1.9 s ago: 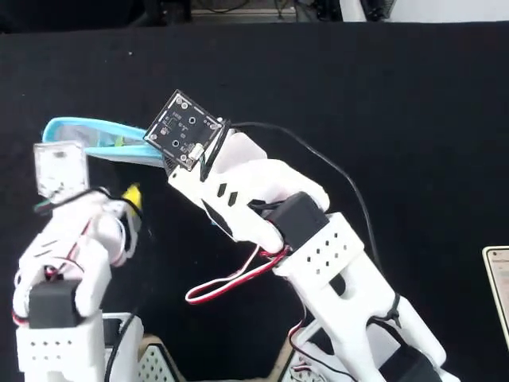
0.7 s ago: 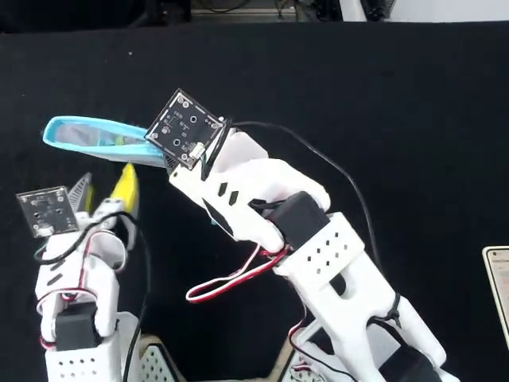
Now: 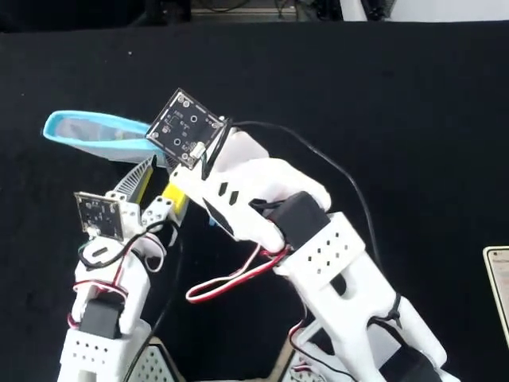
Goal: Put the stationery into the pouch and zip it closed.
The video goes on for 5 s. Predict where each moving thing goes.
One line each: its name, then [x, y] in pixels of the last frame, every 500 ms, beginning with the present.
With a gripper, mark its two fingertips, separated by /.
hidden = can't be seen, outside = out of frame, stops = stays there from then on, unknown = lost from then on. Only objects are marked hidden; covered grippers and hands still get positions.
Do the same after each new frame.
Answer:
translucent blue zipper pouch: [115, 142] [112, 143] [109, 143] [107, 152] [104, 142] [98, 148] [106, 149] [123, 142] [157, 137] [174, 140] [146, 149]
left gripper: [154, 156]/[183, 169] [128, 160]/[159, 164] [102, 165]/[135, 160] [138, 174]/[171, 181] [130, 154]/[162, 164] [112, 162]/[147, 160] [108, 166]/[146, 161] [111, 162]/[152, 159] [107, 165]/[149, 162] [119, 187]/[160, 190] [152, 200]/[192, 217]
right gripper: [163, 146]/[169, 140] [163, 146]/[169, 140] [163, 146]/[169, 140] [158, 151]/[164, 146] [157, 153]/[163, 147] [153, 143]/[161, 138] [155, 147]/[162, 142] [159, 162]/[166, 156] [161, 176]/[167, 170] [160, 177]/[166, 170] [161, 167]/[167, 161]

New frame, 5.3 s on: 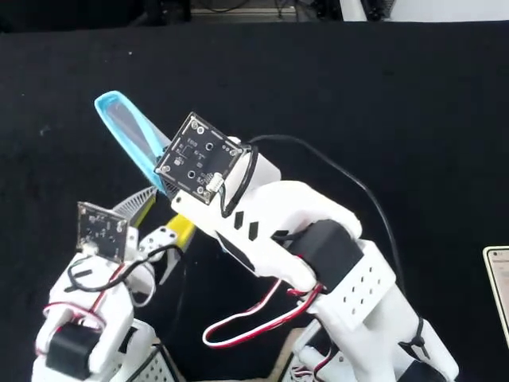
translucent blue zipper pouch: [146, 149] [161, 144] [162, 143] [166, 143] [159, 153] [162, 167] [165, 170] [166, 170] [168, 171] [170, 172] [172, 172]
left gripper: [157, 186]/[196, 204] [148, 174]/[184, 187] [147, 161]/[181, 179] [150, 166]/[166, 173] [147, 179]/[157, 185] [154, 196]/[163, 202] [157, 201]/[165, 207] [158, 202]/[167, 208] [159, 203]/[168, 210] [161, 204]/[169, 211] [163, 204]/[171, 212]
right gripper: [161, 167]/[167, 161] [174, 153]/[181, 147] [175, 154]/[181, 148] [173, 155]/[179, 149] [182, 158]/[189, 150] [180, 149]/[187, 141] [178, 161]/[191, 144] [178, 178]/[197, 151] [177, 196]/[203, 158] [190, 185]/[210, 158] [205, 166]/[216, 152]

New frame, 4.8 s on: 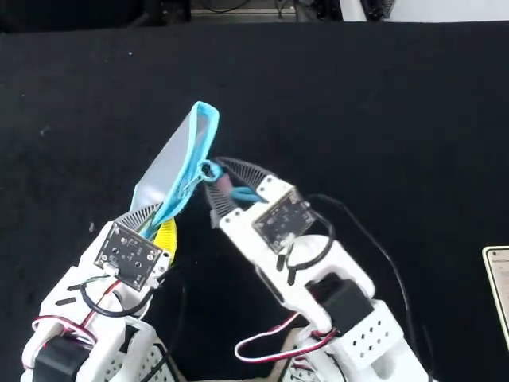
translucent blue zipper pouch: [173, 173] [172, 172] [173, 175] [171, 172] [171, 172] [171, 175] [171, 172] [103, 144] [117, 131] [145, 127] [149, 166]
left gripper: [163, 204]/[171, 212] [163, 204]/[171, 212] [163, 206]/[171, 214] [161, 205]/[170, 213] [162, 204]/[170, 212] [161, 208]/[169, 215] [160, 204]/[169, 211] [98, 171]/[111, 174] [115, 139]/[127, 142] [159, 111]/[173, 116] [180, 137]/[216, 148]
right gripper: [204, 172]/[215, 158] [206, 158]/[217, 142] [225, 119]/[238, 105] [216, 95]/[228, 87] [216, 94]/[228, 84] [216, 122]/[230, 109] [270, 146]/[303, 126] [284, 186]/[294, 182] [281, 198]/[292, 195] stops

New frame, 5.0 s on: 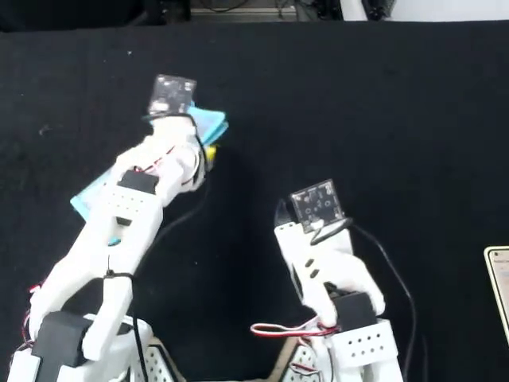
translucent blue zipper pouch: [149, 166] [155, 175] [161, 184] [162, 185] [162, 185] [162, 185] [162, 185] [181, 176] [203, 165] stops
left gripper: [180, 137]/[216, 148] [136, 167]/[171, 176] [93, 197]/[126, 204] [71, 224]/[95, 227] [76, 231]/[95, 233] [76, 222]/[94, 226] [79, 213]/[92, 219] [99, 194]/[109, 200] [122, 191]/[133, 195] [113, 206]/[127, 210] [111, 223]/[124, 225]
right gripper: [281, 199]/[290, 197] [280, 199]/[290, 197] [280, 198]/[290, 197] [280, 198]/[289, 197] [280, 198]/[289, 197] [280, 198]/[289, 197] [280, 198]/[289, 197] [280, 198]/[289, 197] [280, 198]/[289, 197] [280, 204]/[290, 202] [283, 232]/[293, 229]

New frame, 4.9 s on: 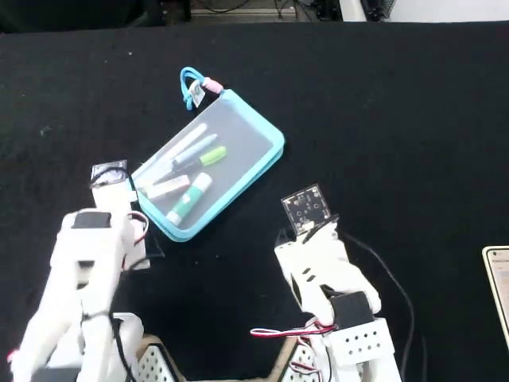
left gripper: [111, 220]/[124, 223] [110, 232]/[123, 233] [114, 237]/[126, 239] [118, 240]/[130, 243] stops
right gripper: [282, 228]/[292, 225] [286, 246]/[296, 242] [295, 249]/[304, 246] [303, 247]/[312, 245] [300, 239]/[310, 237] [300, 242]/[311, 240] [303, 255]/[313, 252] stops

